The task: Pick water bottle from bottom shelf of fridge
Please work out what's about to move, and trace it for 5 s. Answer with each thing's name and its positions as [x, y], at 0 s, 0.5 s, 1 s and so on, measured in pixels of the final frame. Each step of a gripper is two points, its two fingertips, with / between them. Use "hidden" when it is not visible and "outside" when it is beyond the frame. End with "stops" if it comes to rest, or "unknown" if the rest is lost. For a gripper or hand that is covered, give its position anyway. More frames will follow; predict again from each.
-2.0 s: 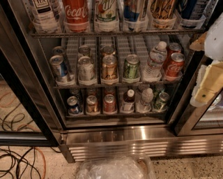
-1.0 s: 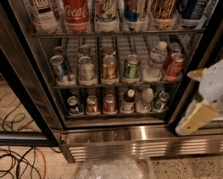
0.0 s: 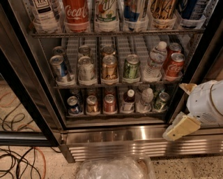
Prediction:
robot gripper: [166, 137]/[180, 85] [158, 135]/[177, 88] [142, 134]/[170, 94] [130, 137]/[164, 106] [122, 134]/[160, 108] [122, 132]/[161, 106] [124, 129]/[163, 104] [125, 128]/[163, 104] [127, 127]/[165, 104] [131, 126]/[168, 104] [133, 127]/[168, 106]

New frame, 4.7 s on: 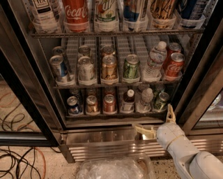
robot gripper: [133, 125]/[169, 105] [133, 127]/[167, 106] [131, 126]/[165, 106] [130, 124]/[164, 108] [129, 123]/[163, 110] [129, 122]/[164, 110] [132, 123]/[167, 108] [132, 123]/[166, 108] [131, 122]/[164, 110] [130, 119]/[161, 107] [132, 115]/[156, 107]

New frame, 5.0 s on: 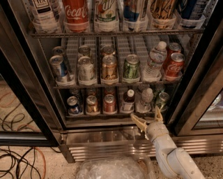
robot gripper: [132, 115]/[156, 107] [136, 112]/[152, 107] [132, 115]/[156, 107] [133, 113]/[154, 106] [134, 111]/[154, 104] [135, 107]/[153, 102] [134, 102]/[154, 98] [134, 101]/[153, 97] [137, 101]/[152, 98] stops

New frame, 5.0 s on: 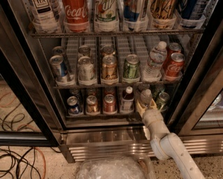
clear water bottle: [145, 100] [145, 102] [146, 102] [147, 100] [147, 100] [149, 103] [150, 107] [149, 110] [148, 112] [146, 112] [140, 112]
robot gripper: [137, 101]/[152, 99] [138, 101]/[153, 100] [138, 101]/[153, 100] [138, 99]/[154, 98] [138, 99]/[155, 98] [141, 104]/[157, 101] [142, 109]/[158, 105] [141, 114]/[158, 106] [139, 116]/[158, 107] [137, 117]/[156, 107] [132, 117]/[150, 106]

